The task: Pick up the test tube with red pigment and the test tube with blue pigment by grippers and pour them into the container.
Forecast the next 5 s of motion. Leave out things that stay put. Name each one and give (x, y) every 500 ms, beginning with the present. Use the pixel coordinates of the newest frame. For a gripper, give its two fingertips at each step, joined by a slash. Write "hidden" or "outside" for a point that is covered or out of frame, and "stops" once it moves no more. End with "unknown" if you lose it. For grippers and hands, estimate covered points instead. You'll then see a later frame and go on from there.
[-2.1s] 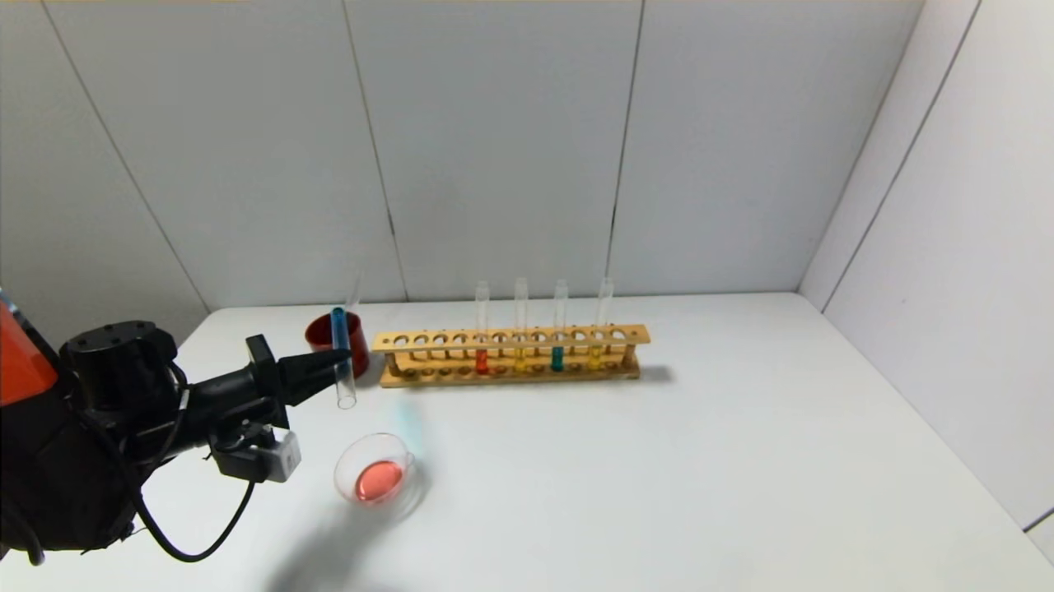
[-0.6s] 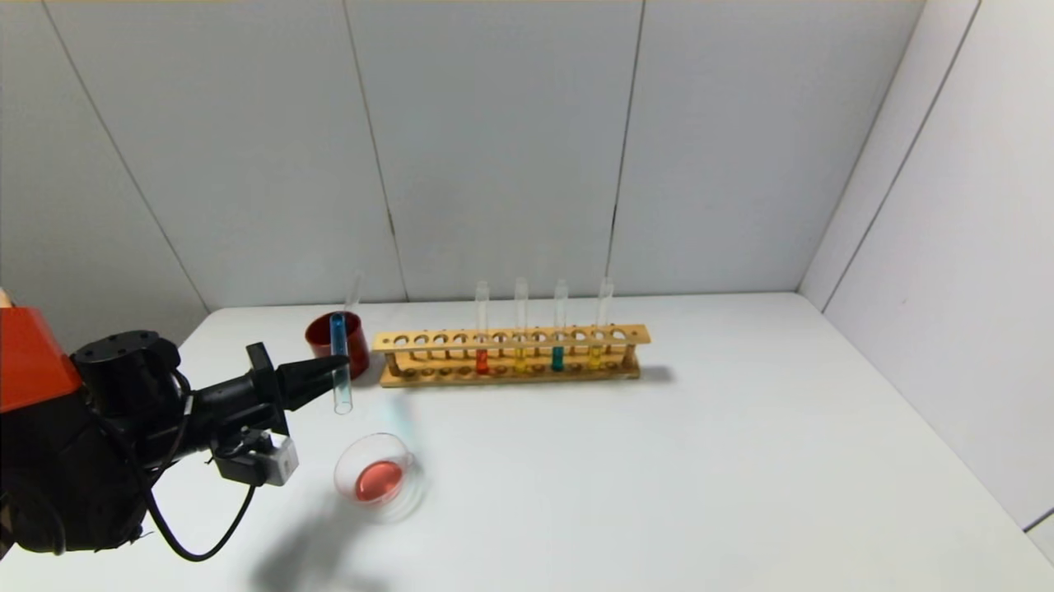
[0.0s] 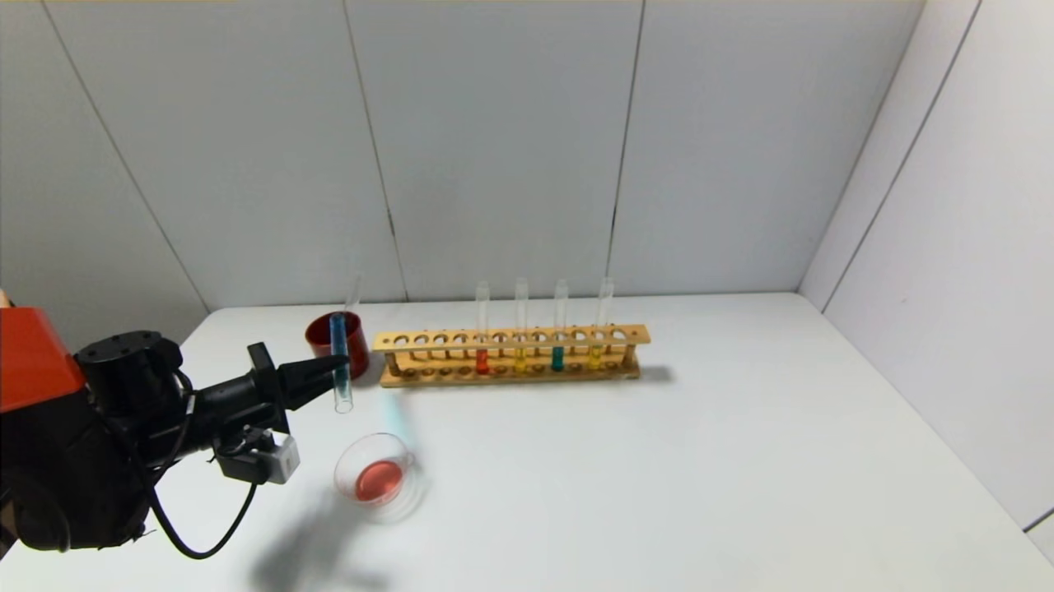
test tube with blue pigment: (341, 362) (338, 357) (336, 359) (339, 360) (341, 360) (342, 355) (343, 350) (344, 344) (352, 338) stops
robot's left gripper: (344, 360)/(345, 369) (343, 354)/(344, 363) (340, 355)/(341, 364) (343, 357)/(344, 366) (344, 357)/(346, 366) (344, 354)/(345, 362) (347, 349)/(349, 358) (346, 340)/(348, 349) (355, 334)/(357, 343) stops

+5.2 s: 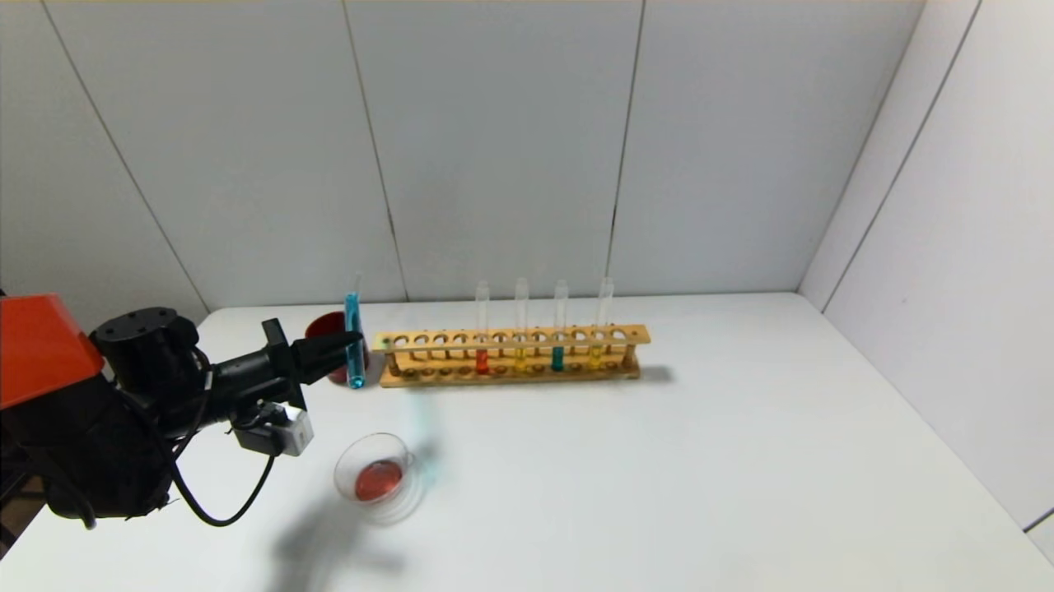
test tube with blue pigment: (354, 340) (354, 340) (352, 337) (352, 334) (351, 331) (351, 329) (351, 328) (351, 325) stops
robot's left gripper: (357, 336)/(359, 344) (357, 335)/(359, 344) (356, 333)/(357, 342) (355, 330)/(357, 338) (354, 327)/(356, 336) (354, 324)/(356, 332) (353, 322)/(355, 331) (353, 320)/(354, 328) (352, 316)/(354, 325) (351, 311)/(353, 319) (350, 307)/(352, 316)

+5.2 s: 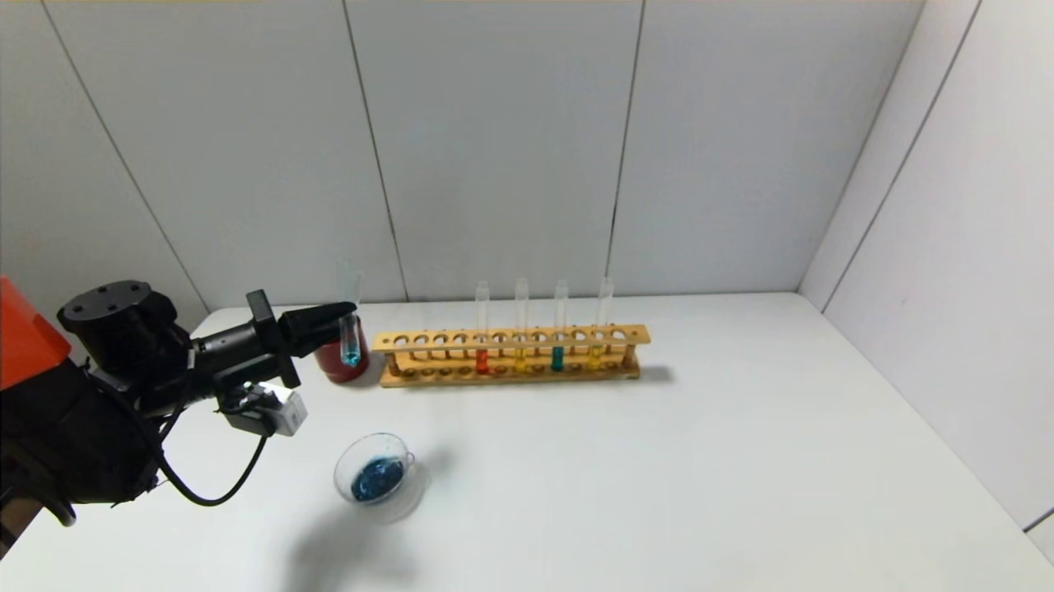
test tube with blue pigment: (349, 317) (350, 317) (351, 316) (353, 319) (354, 318) (349, 298) (345, 280) (341, 294) (337, 306) stops
robot's left gripper: (350, 306)/(352, 314) (350, 304)/(352, 312) (351, 305)/(353, 314) (352, 309)/(354, 318) (357, 310)/(359, 318) (350, 283)/(353, 291) (349, 269)/(352, 278) (350, 286)/(353, 294) (340, 300)/(343, 308) stops

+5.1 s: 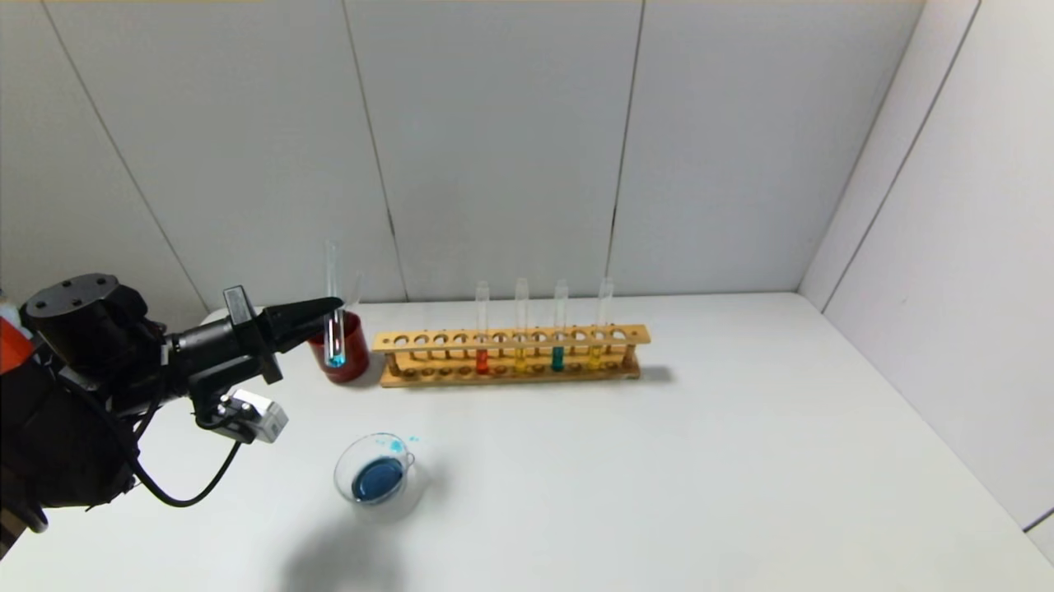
test tube with blue pigment: (334, 304) (333, 300) (325, 295) (321, 286) (317, 276) (303, 251) (260, 255) hidden hidden hidden hidden
robot's left gripper: (335, 301)/(338, 309) (335, 299)/(337, 307) (328, 296)/(330, 303) (325, 293)/(327, 301) (316, 273)/(319, 282) (309, 236)/(314, 247) (256, 244)/(267, 254) (262, 250)/(276, 254) (280, 257)/(293, 257) (288, 268)/(301, 267) (307, 276)/(319, 274)

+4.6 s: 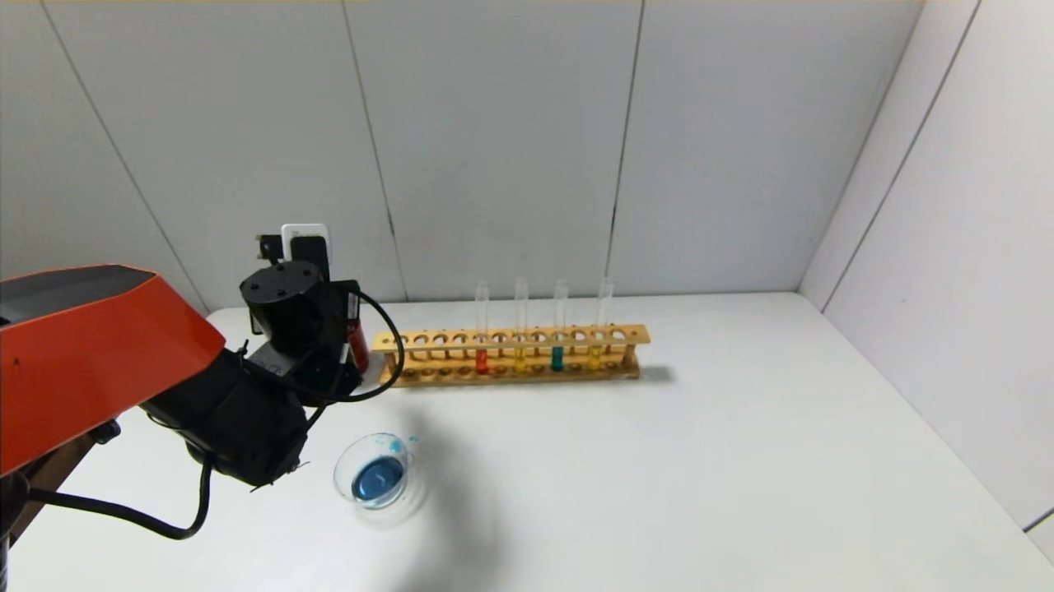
robot's left gripper: (293, 272)/(305, 270) (309, 276)/(320, 274) (309, 278)/(321, 276) (309, 285)/(321, 283) (310, 280)/(322, 277) (302, 273)/(313, 271) (305, 280)/(316, 277) (309, 280)/(320, 278) (316, 287)/(326, 284) (322, 294)/(332, 291) (325, 299)/(334, 296)

